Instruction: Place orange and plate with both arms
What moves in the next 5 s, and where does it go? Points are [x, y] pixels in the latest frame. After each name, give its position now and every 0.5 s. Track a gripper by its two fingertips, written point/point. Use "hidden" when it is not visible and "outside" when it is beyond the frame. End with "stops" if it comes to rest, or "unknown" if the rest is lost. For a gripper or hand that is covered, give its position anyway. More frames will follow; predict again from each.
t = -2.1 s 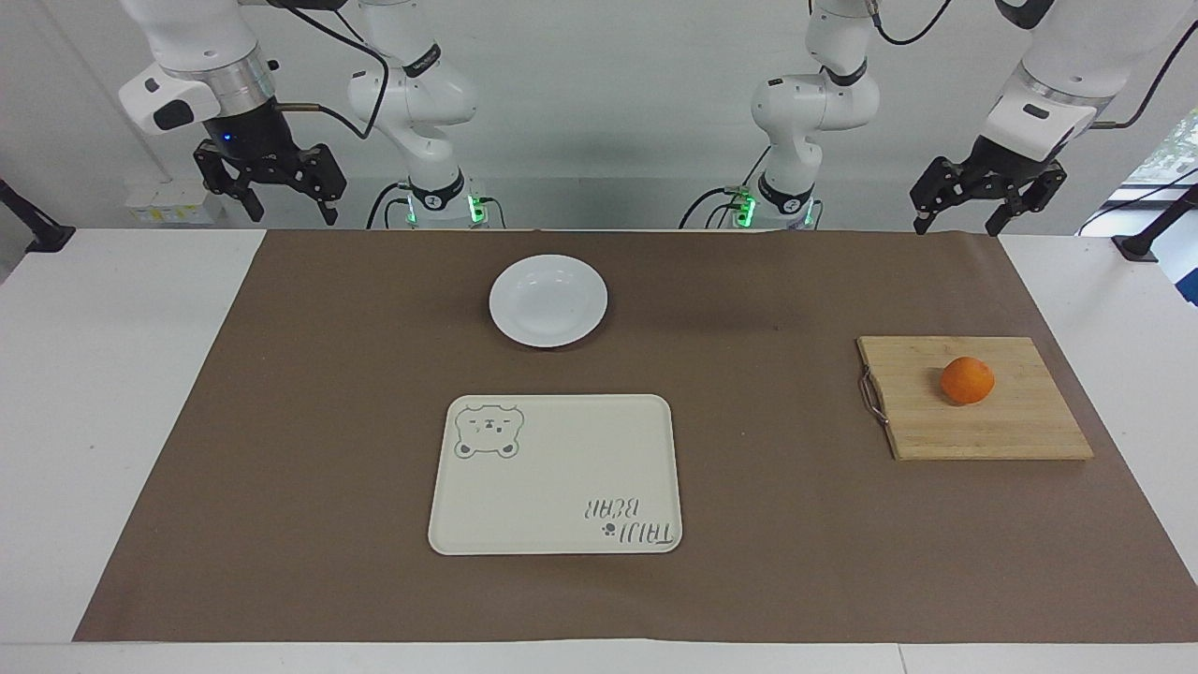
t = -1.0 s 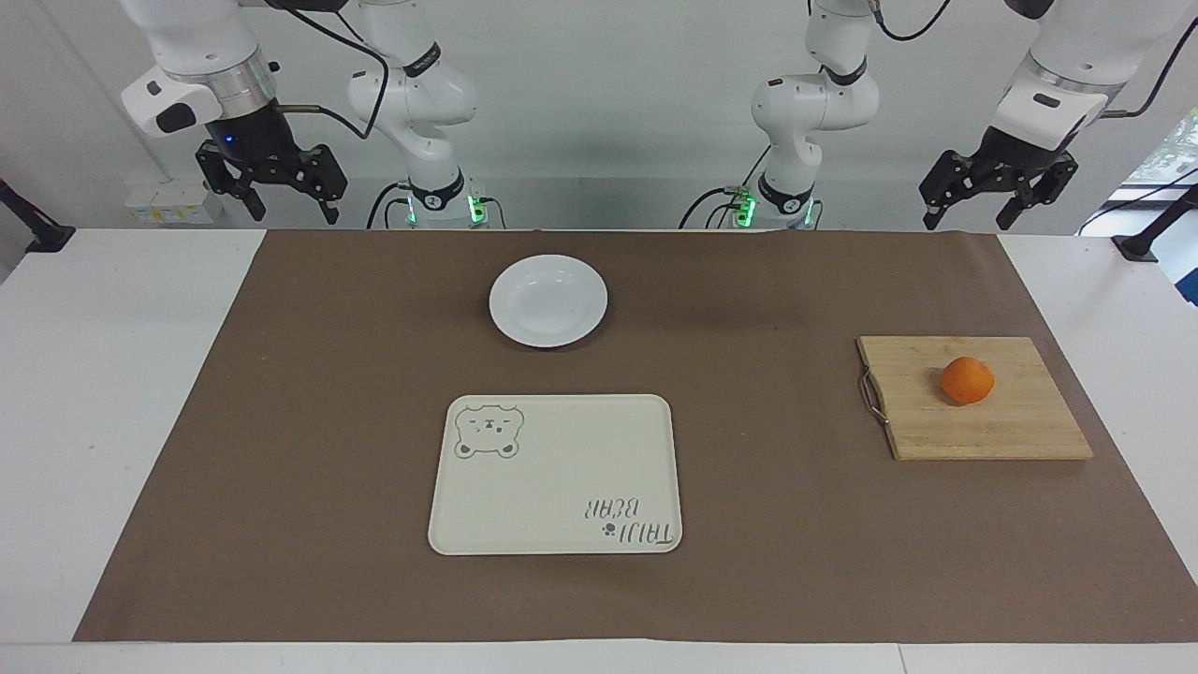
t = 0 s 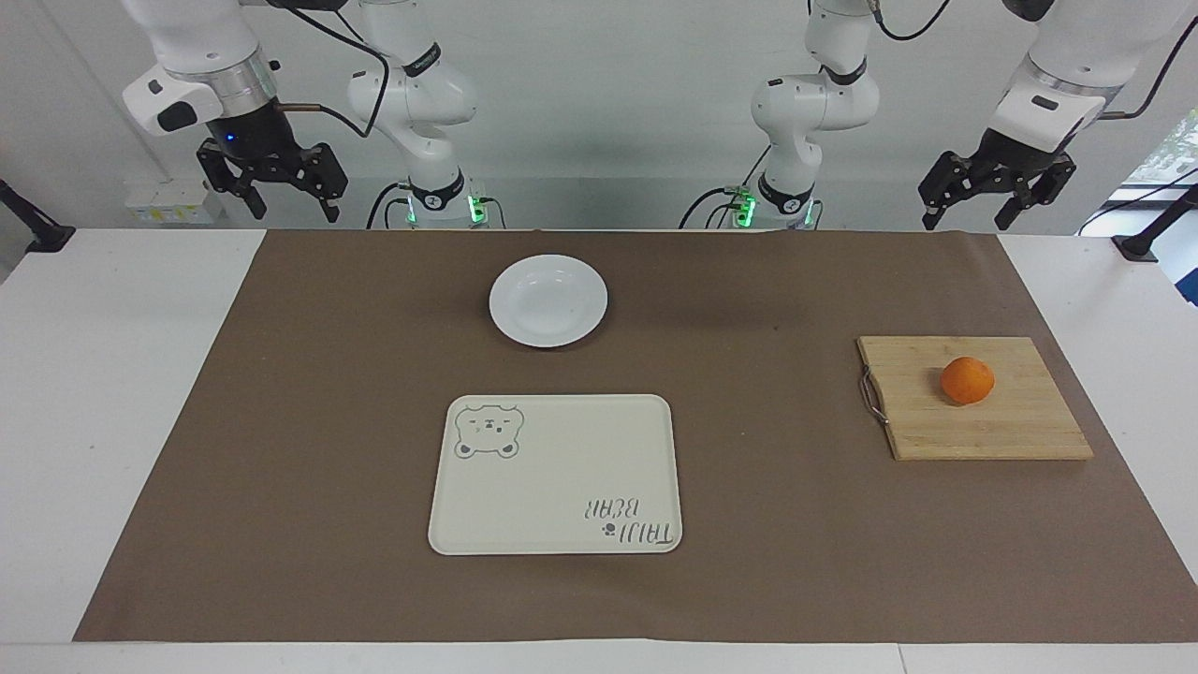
orange: [966, 380] [966, 380] [966, 380] [966, 380] [966, 380] [966, 380] [959, 374] [948, 366] [776, 349] [641, 315] [584, 287]
robot's left gripper: [932, 224]/[1000, 223] [933, 225]/[1001, 224] [940, 259]/[1005, 258] [970, 305]/[1030, 305] [968, 351]/[1023, 353] [948, 378]/[1000, 380] [950, 383]/[992, 385] [933, 367]/[977, 370] [755, 348]/[798, 356] [606, 310]/[646, 321] [560, 279]/[597, 293]

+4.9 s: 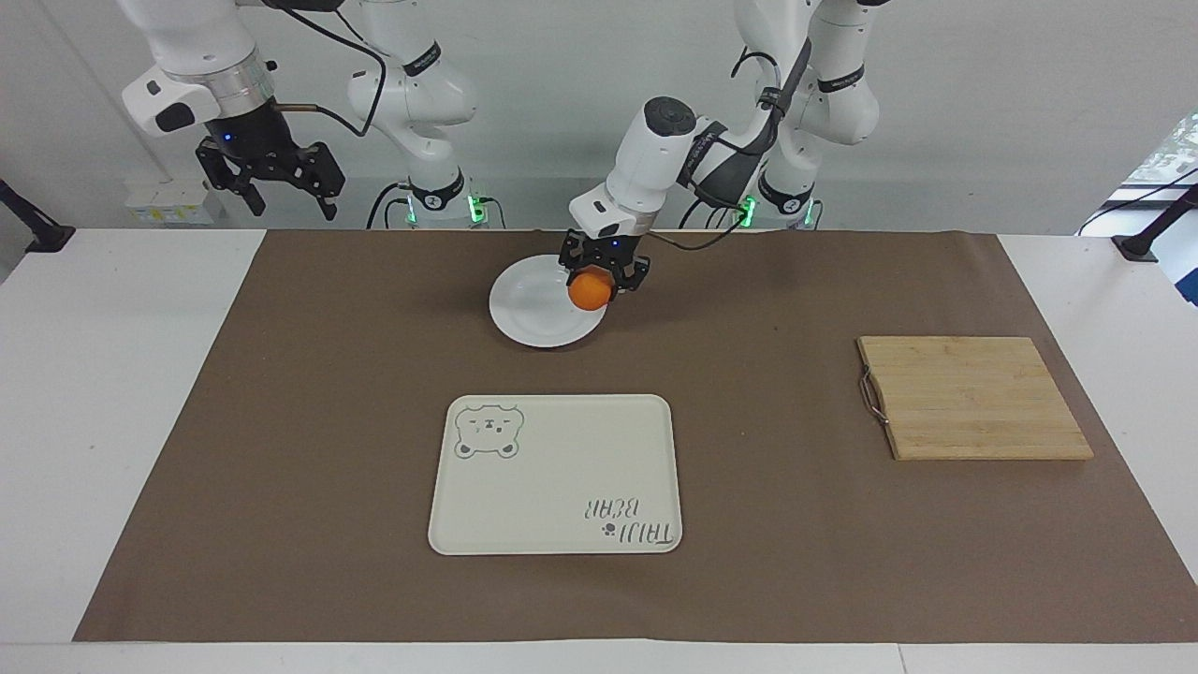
orange: [590, 288] [568, 283] [565, 297] [563, 309] stops
robot's left gripper: [567, 285]/[605, 298] [545, 278]/[582, 293] [546, 292]/[581, 305] [545, 292]/[590, 306] [622, 303]/[672, 312] [734, 335]/[788, 337] [842, 301]/[905, 306] [924, 249]/[995, 251] [904, 275]/[971, 278] [897, 265]/[964, 268] [897, 257]/[963, 260]
robot's right gripper: [262, 211]/[329, 215] [262, 210]/[329, 214] [261, 209]/[328, 214] [261, 209]/[328, 214] [279, 217]/[343, 219] [347, 277]/[402, 273] [413, 311]/[459, 298] [445, 323]/[483, 305] [468, 322]/[501, 303] [486, 312]/[517, 293] [502, 306]/[531, 289]

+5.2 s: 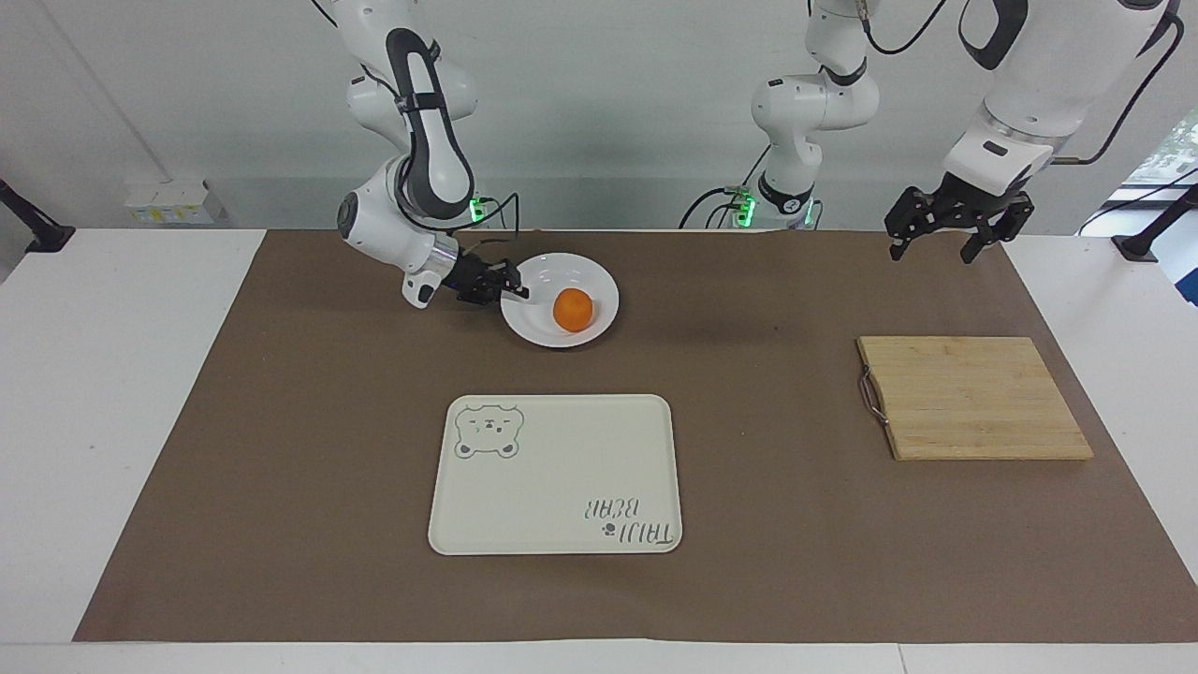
orange: [575, 309] [581, 317] [600, 322] [597, 341] [576, 377] [562, 433] [565, 488] [576, 487] [568, 482] stops
white plate: [560, 300] [566, 306] [575, 321] [578, 331] [565, 358] [551, 413] [556, 462] stops
robot's left gripper: [898, 255]/[964, 257] [900, 254]/[966, 256] [902, 254]/[968, 256] [903, 254]/[969, 255] [903, 254]/[969, 255] [894, 252]/[961, 254] [893, 249]/[961, 251] [895, 251]/[962, 254] [897, 282]/[963, 284] [902, 283]/[968, 285] [907, 276]/[974, 278]
robot's right gripper: [510, 303]/[527, 294] [520, 303]/[522, 302] [524, 321]/[526, 319] [533, 329]/[535, 327] [513, 350]/[515, 348] [498, 404]/[500, 403] [503, 452]/[505, 451] [513, 455]/[515, 454] [507, 452]/[509, 451] [490, 450]/[512, 443] [438, 433]/[479, 422]

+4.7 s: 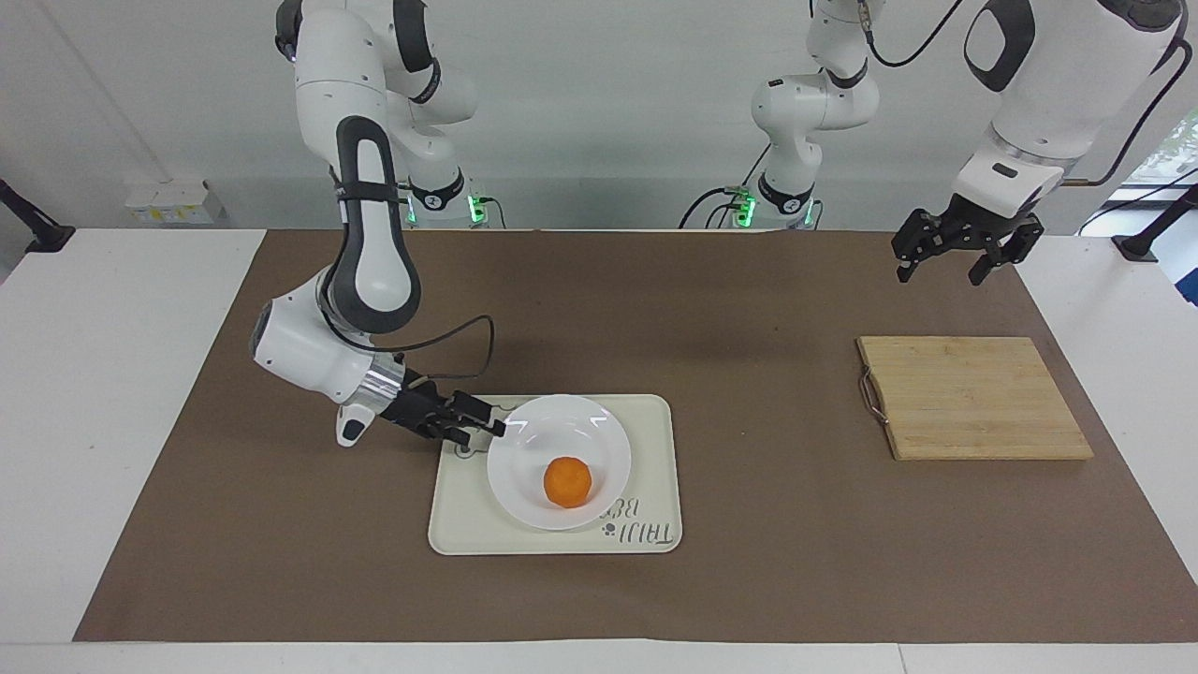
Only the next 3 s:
robot's right gripper: [469, 441]/[502, 432] [401, 420]/[450, 415] [358, 370]/[413, 374] [305, 288]/[365, 293] [271, 230]/[339, 234] [265, 209]/[332, 212] [256, 205]/[326, 207]

